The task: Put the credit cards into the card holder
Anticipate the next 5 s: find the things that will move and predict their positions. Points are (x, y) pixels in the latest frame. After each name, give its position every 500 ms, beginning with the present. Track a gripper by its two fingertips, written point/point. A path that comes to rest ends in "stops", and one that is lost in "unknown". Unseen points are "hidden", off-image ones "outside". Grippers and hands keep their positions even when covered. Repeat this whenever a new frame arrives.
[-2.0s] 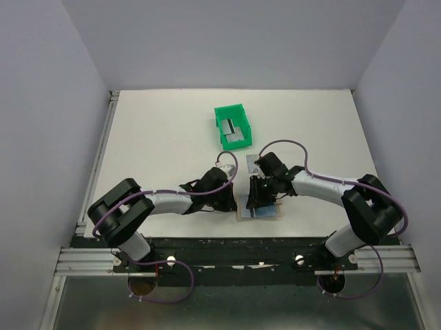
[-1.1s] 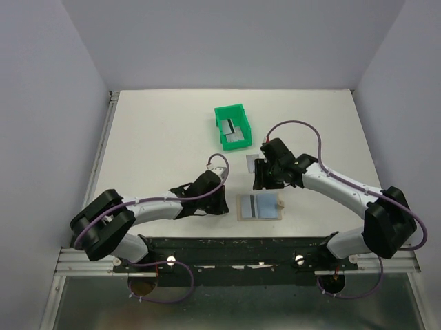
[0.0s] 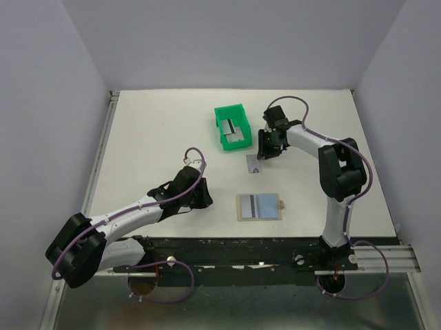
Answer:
silver credit card: (254, 164) (253, 164) (252, 165) (252, 165) (252, 165) (246, 166) (233, 168) (223, 170) stops
robot's left gripper: (211, 201)/(212, 201) (210, 202)/(211, 202) (210, 204)/(210, 204) (210, 204)/(210, 204) (210, 203)/(210, 203) (209, 204)/(210, 204) (209, 204)/(210, 204) (208, 203)/(209, 203) (203, 199)/(204, 199) (200, 201)/(201, 201) (200, 202)/(200, 202)
robot's right gripper: (258, 158)/(264, 158) (254, 160)/(259, 160) (251, 162)/(255, 162) (252, 164)/(257, 164) (258, 162)/(263, 162) (250, 165)/(254, 166) (239, 168)/(243, 168) (226, 175)/(230, 174) (226, 162)/(230, 161) (226, 160)/(232, 158) (231, 153)/(236, 152)

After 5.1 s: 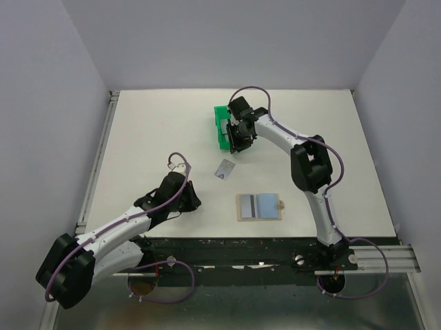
green plastic bin: (233, 126) (232, 125) (231, 124) (231, 124) (233, 129) (236, 135) (238, 136) (240, 135) (243, 131) stops
robot's right gripper: (231, 153)/(237, 152) (221, 145)/(229, 144) (222, 131)/(231, 130) (217, 135)/(226, 135) (220, 136)/(229, 136) (228, 150)/(237, 148) (220, 134)/(229, 131) (222, 134)/(226, 133) (228, 136)/(238, 134) (220, 133)/(229, 129) (223, 159)/(232, 156)

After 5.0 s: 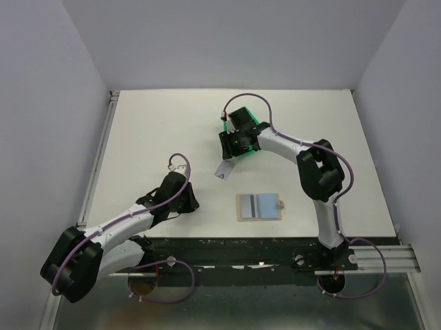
silver credit card: (225, 169) (225, 169) (225, 170) (221, 175) (212, 191) (202, 206) (200, 211) (205, 219) (211, 226) (215, 228) (218, 230)
robot's left gripper: (198, 204)/(198, 204) (198, 204)/(198, 204) (198, 203)/(199, 203) (198, 203)/(199, 203) (193, 193)/(194, 193) (193, 194)/(195, 194) (194, 202)/(195, 202) (198, 212)/(200, 212) (203, 222)/(205, 221) (205, 226)/(207, 226) (208, 231)/(210, 230)
robot's right gripper: (223, 159)/(232, 156) (223, 160)/(232, 157) (222, 162)/(229, 160) (219, 168)/(225, 166) (209, 185)/(215, 181) (203, 201)/(208, 198) (203, 206)/(208, 202) (205, 209)/(210, 206) (206, 211)/(212, 208) (210, 204)/(216, 201) (222, 206)/(229, 204)

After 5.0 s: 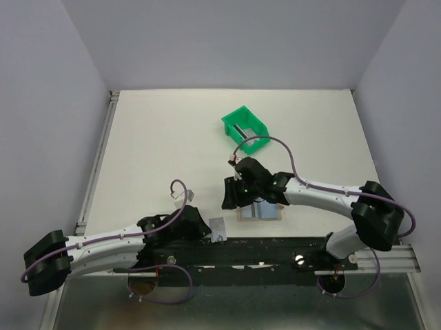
silver credit card: (218, 230) (218, 230) (218, 230) (217, 230) (217, 230) (217, 228) (223, 213) (228, 199) (232, 186) stops
robot's left gripper: (208, 231)/(210, 230) (202, 212)/(206, 211) (208, 208)/(211, 208) (212, 213)/(215, 213) (212, 216)/(215, 216) (212, 218)/(215, 218) (212, 219)/(214, 219) (203, 202)/(214, 201) (202, 187)/(214, 186) (209, 175)/(219, 176) (219, 178)/(225, 179)
robot's right gripper: (223, 207)/(230, 205) (232, 236)/(240, 236) (225, 238)/(231, 240) (221, 237)/(227, 240) (218, 238)/(224, 241) (219, 238)/(222, 240) (220, 239)/(220, 239) (224, 231)/(224, 231) (237, 194)/(237, 194) (240, 192)/(240, 192) (240, 194)/(240, 194)

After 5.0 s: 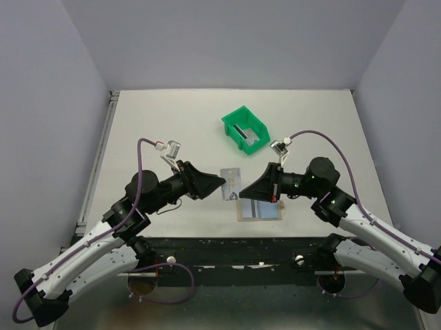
silver credit card: (231, 184) (232, 184) (233, 185) (236, 186) (241, 184) (262, 175) (277, 185) (279, 199) (281, 205) stops
robot's left gripper: (219, 178)/(225, 179) (226, 180)/(226, 180) (228, 183)/(228, 183) (231, 183)/(231, 183) (232, 184)/(232, 184) (226, 185)/(232, 186) (224, 191)/(232, 191) (231, 189)/(237, 189) (234, 191)/(239, 191) (238, 193)/(242, 194) (246, 199)/(249, 199)
robot's right gripper: (240, 194)/(240, 194) (240, 193)/(240, 193) (241, 193)/(241, 191) (241, 190)/(241, 188) (241, 186)/(241, 186) (269, 173)/(269, 173) (281, 192)/(281, 192) (276, 201)/(276, 201) (281, 203)/(281, 203) (279, 203)/(279, 203) (277, 203)/(277, 203)

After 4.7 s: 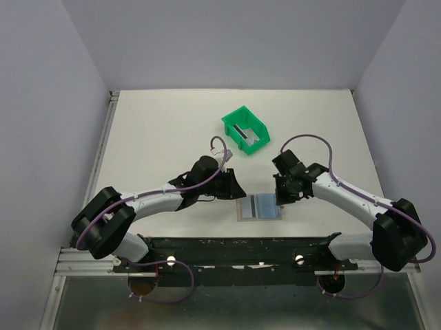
robot's left gripper: (242, 194)/(246, 194) (247, 200)/(250, 200) (250, 204)/(252, 204) (250, 204)/(252, 204) (251, 205)/(252, 205) (251, 205)/(252, 205) (251, 206)/(252, 206) (251, 206)/(252, 206) stops

